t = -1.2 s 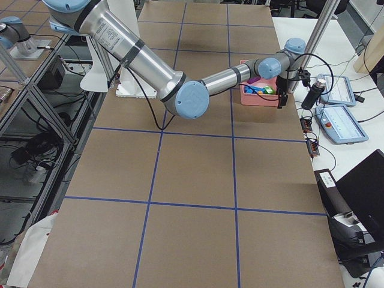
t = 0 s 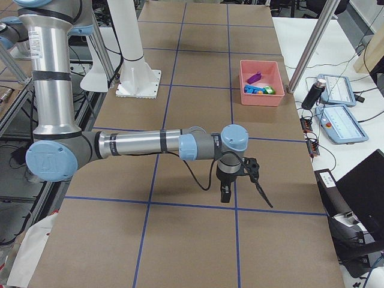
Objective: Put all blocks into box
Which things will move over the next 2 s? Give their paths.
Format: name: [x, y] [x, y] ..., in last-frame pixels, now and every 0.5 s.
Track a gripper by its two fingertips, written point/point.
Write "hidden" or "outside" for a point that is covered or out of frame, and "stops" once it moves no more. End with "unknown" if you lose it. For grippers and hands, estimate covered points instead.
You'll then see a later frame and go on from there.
robot's right gripper: [216, 181]/[217, 201] [207, 180]/[207, 200] stops

